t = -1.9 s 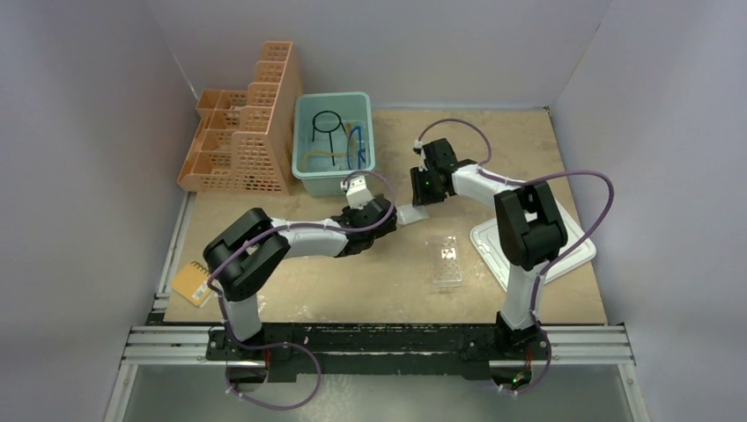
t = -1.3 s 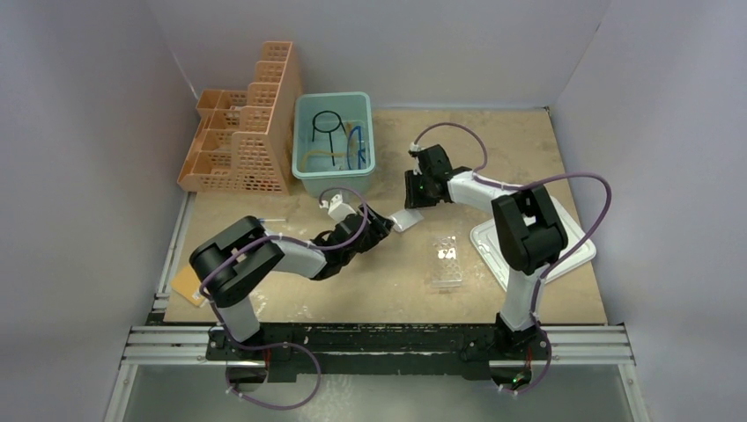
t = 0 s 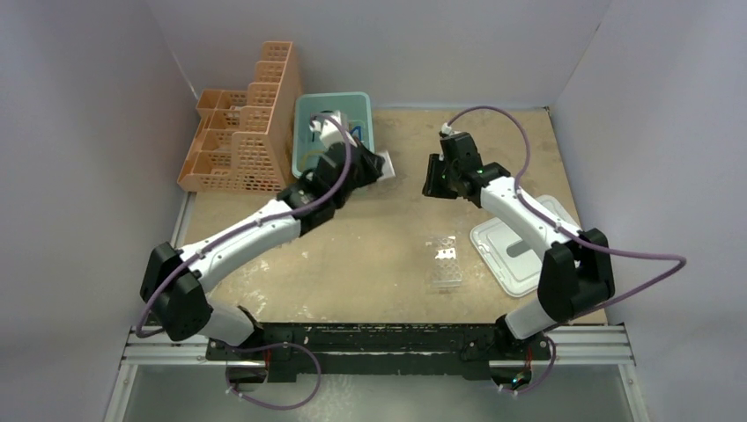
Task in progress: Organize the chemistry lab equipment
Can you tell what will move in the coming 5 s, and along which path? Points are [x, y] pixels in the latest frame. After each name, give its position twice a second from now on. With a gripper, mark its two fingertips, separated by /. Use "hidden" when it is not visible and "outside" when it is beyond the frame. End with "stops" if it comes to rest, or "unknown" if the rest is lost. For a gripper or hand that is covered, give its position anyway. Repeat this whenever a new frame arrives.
small white packet: [383, 166] [340, 161] [336, 156] [347, 163] stops
robot's left gripper: [380, 159]/[381, 158] [339, 154]/[340, 153] [331, 148]/[335, 146] [322, 136]/[334, 132] [331, 142]/[353, 141] [268, 204]/[292, 196] [249, 245]/[259, 236] [257, 243]/[264, 236] stops
robot's right gripper: [423, 192]/[432, 192] [431, 196]/[440, 196] [434, 195]/[444, 196] [438, 193]/[449, 193] [462, 197]/[476, 200] [461, 202]/[475, 206] [459, 202]/[473, 206] [457, 203]/[470, 208] [456, 205]/[469, 209] stops

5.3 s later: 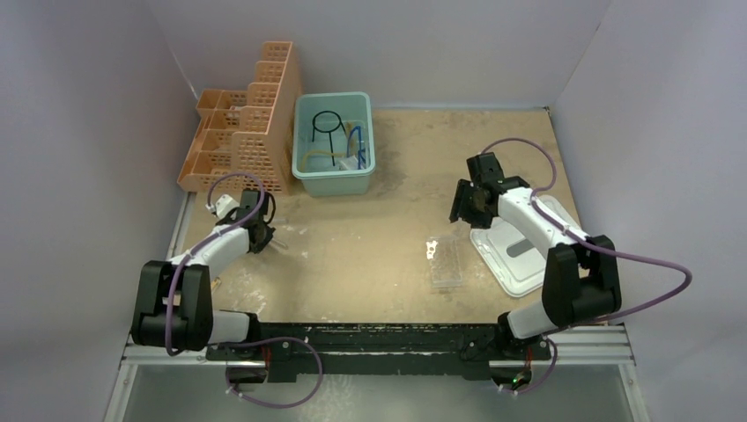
clear test tube rack: [446, 261] [446, 261] [437, 258] [422, 240] stops
blue-capped test tube: [266, 244] [259, 231] [272, 213] [329, 177] [370, 153] [388, 158] [396, 165] [397, 168] stops
robot's left gripper: [260, 241]/[261, 240] [252, 223]/[253, 222] [270, 201]/[272, 200] [333, 170]/[335, 170] [373, 151]/[374, 151] [392, 153]/[393, 154] [400, 158]/[401, 159] [403, 161]/[404, 163] stops
robot's right gripper: [453, 220]/[471, 225] [452, 242]/[471, 247] [432, 240]/[443, 245] [421, 212]/[436, 219] [411, 154]/[424, 157] [408, 152]/[416, 157] [404, 151]/[411, 156] [405, 153]/[408, 155] [405, 157]/[407, 157] stops

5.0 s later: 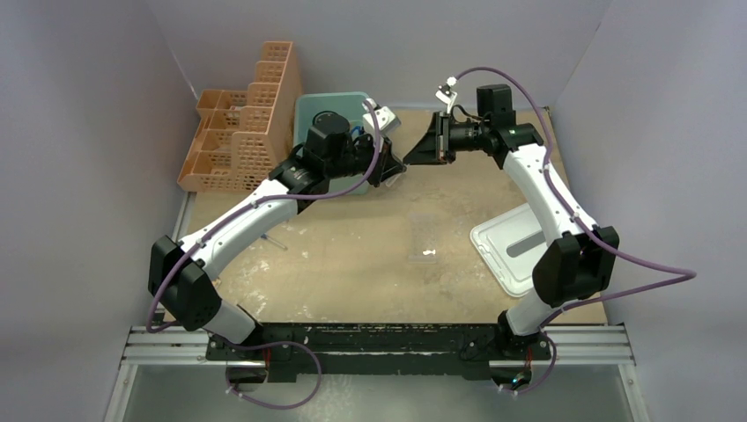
blue-capped test tube: [398, 171] hidden hidden hidden hidden hidden [411, 220] stops
blue-capped test tube: [273, 241] [273, 241] [273, 241] [273, 241] [273, 241] [273, 241] [273, 241] [273, 241] [273, 241] hidden [355, 225]
robot's left gripper: [404, 165]/[406, 167] [374, 167]/[392, 174] [320, 178]/[341, 173] [320, 181]/[339, 172] [323, 177]/[342, 168] [320, 177]/[338, 168] [293, 195]/[312, 180] [267, 237]/[277, 224] [266, 245]/[274, 237] [275, 239]/[277, 237] [339, 229]/[342, 229]
robot's right gripper: [405, 160]/[406, 160] [419, 170]/[421, 170] [418, 202]/[420, 201] [411, 205]/[414, 204] [411, 210]/[413, 209] [409, 211]/[411, 210] [400, 208]/[425, 201] [402, 192]/[426, 188] [400, 194]/[423, 189] [400, 193]/[423, 188] [389, 193]/[410, 188]

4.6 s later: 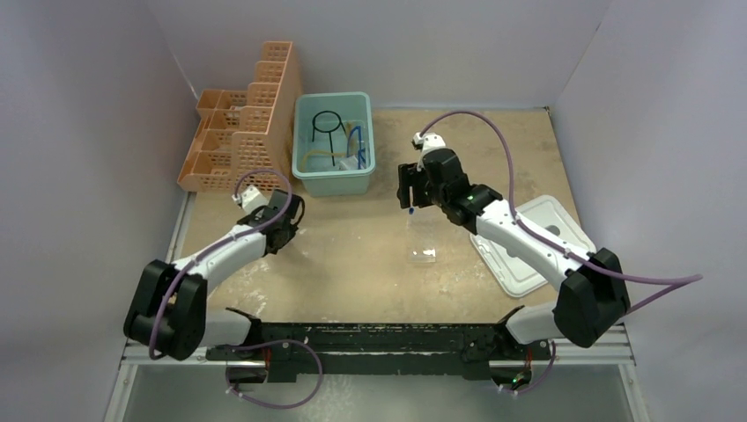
blue-capped test tube: hidden [355, 225] [375, 213] [381, 210] [388, 209] [420, 197] hidden hidden hidden hidden hidden
robot's left gripper: [281, 235]/[284, 233] [351, 227]/[354, 226] [380, 209]/[383, 211] [384, 207]/[386, 209] [381, 199]/[392, 208] [358, 199]/[381, 202] [329, 206]/[348, 198] [320, 213]/[339, 202] stops
robot's right gripper: [399, 193]/[422, 188] [387, 185]/[407, 182] [379, 193]/[392, 196] [382, 198]/[389, 201] [388, 200]/[390, 200] [422, 189]/[425, 188] [420, 206]/[423, 205] [414, 211]/[417, 211] [410, 211]/[413, 210] [412, 216]/[415, 216] [408, 218]/[415, 217]

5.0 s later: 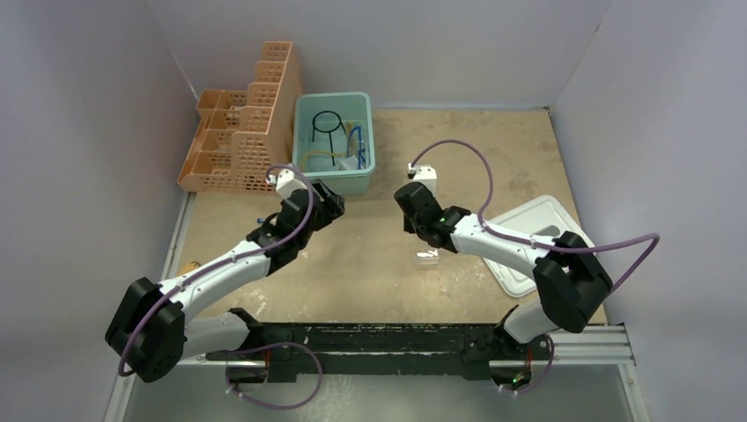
blue-capped test tube: [271, 220] [271, 220] hidden hidden hidden hidden hidden hidden hidden hidden [376, 224]
robot's left gripper: [323, 208]/[341, 198] [313, 216]/[332, 204] [300, 225]/[319, 212] [261, 242]/[279, 221] [259, 232]/[276, 213] [259, 229]/[270, 217] [264, 226]/[269, 220] [275, 229]/[280, 224] [281, 228]/[283, 226] [335, 224]/[338, 223] [373, 223]/[376, 224]
robot's right gripper: [409, 218]/[414, 217] [402, 223]/[417, 222] [404, 218]/[421, 218] [403, 210]/[421, 209] [409, 207]/[427, 207] [411, 202]/[429, 201] [414, 201]/[432, 199] [414, 200]/[432, 199] [411, 202]/[429, 200] [402, 201]/[419, 200] [381, 203]/[396, 202]

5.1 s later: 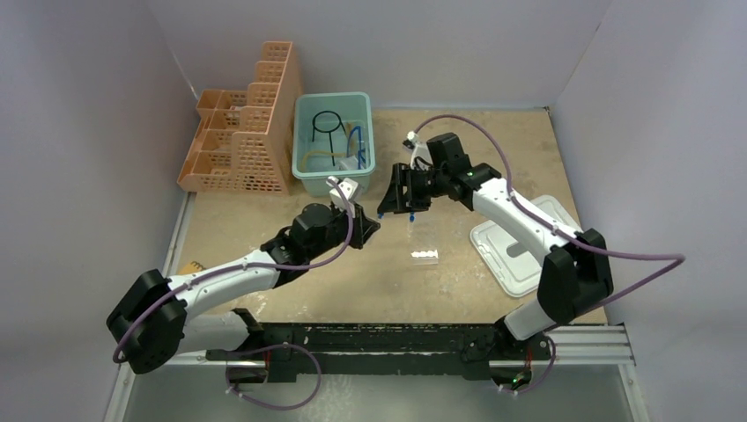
robot's left gripper: [376, 222]/[379, 223] [379, 222]/[382, 224] [367, 216]/[383, 224] [347, 209]/[365, 209] [342, 212]/[358, 209] [338, 213]/[354, 209] [336, 213]/[353, 209] [335, 212]/[351, 208] [327, 218]/[343, 213] stops
robot's right gripper: [379, 210]/[392, 211] [379, 219]/[381, 220] [396, 208]/[398, 208] [409, 218]/[412, 217] [417, 224]/[420, 224] [411, 226]/[415, 225] [411, 225]/[414, 224] [411, 228]/[414, 228] [412, 233]/[417, 232] [412, 229]/[421, 228] [406, 229]/[424, 227]

